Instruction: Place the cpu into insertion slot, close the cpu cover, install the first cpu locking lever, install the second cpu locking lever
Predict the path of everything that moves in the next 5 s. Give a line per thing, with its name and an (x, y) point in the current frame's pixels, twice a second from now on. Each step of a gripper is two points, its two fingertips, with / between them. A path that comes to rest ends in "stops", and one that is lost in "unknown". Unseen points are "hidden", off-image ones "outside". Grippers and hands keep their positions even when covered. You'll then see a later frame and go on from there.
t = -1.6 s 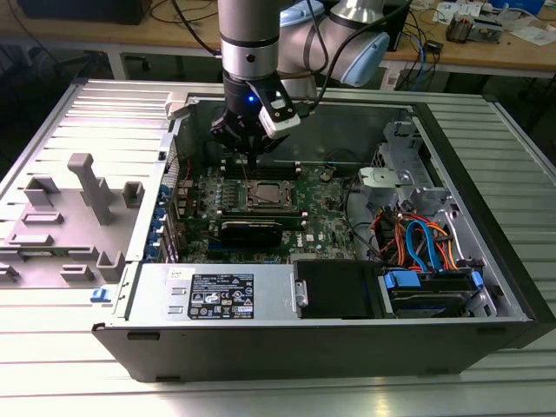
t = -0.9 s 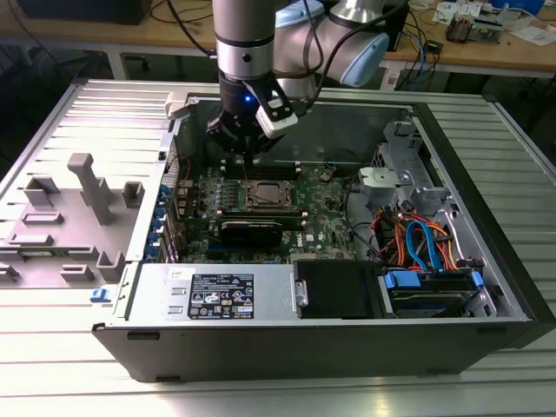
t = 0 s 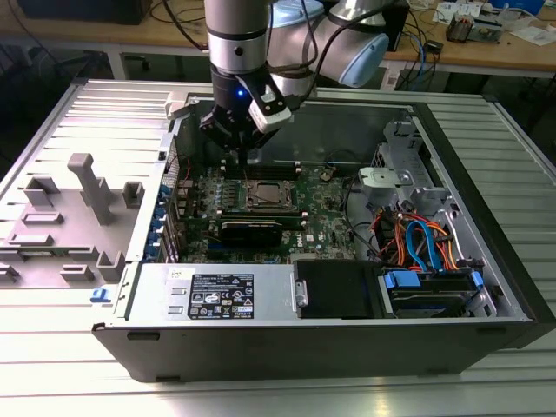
gripper: (243, 165)/(243, 165) (238, 164)/(237, 164) (232, 163)/(232, 163) (232, 161)/(232, 161) (233, 159)/(232, 159) (233, 157)/(233, 157) (238, 157)/(238, 157) (240, 157)/(240, 157) stops

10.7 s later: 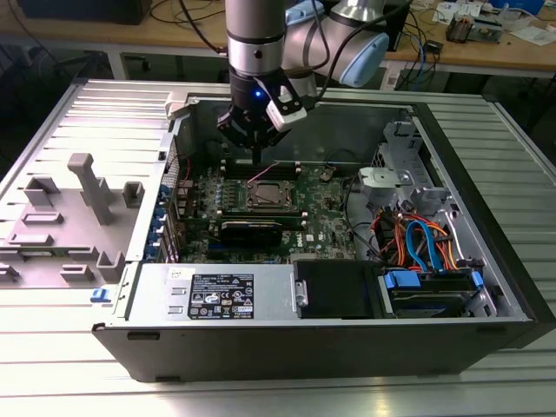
gripper: (256, 162)/(256, 162) (258, 163)/(258, 163) (259, 164)/(258, 164) (259, 166)/(259, 166) (261, 167)/(261, 167) (263, 168)/(263, 168) stops

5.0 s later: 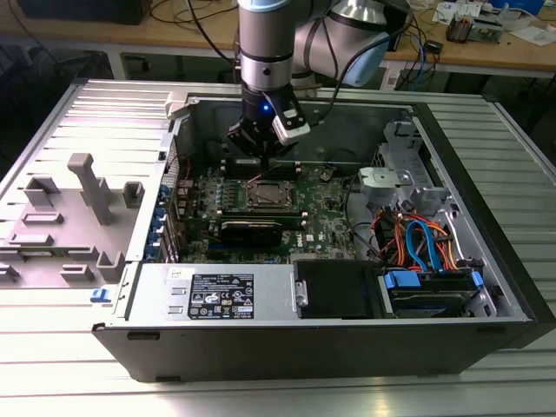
gripper: (265, 171)/(264, 171) (267, 172)/(267, 172) (269, 172)/(268, 172) (271, 173)/(270, 173) (272, 173)/(272, 173) (273, 174)/(273, 174) (275, 174)/(274, 174) stops

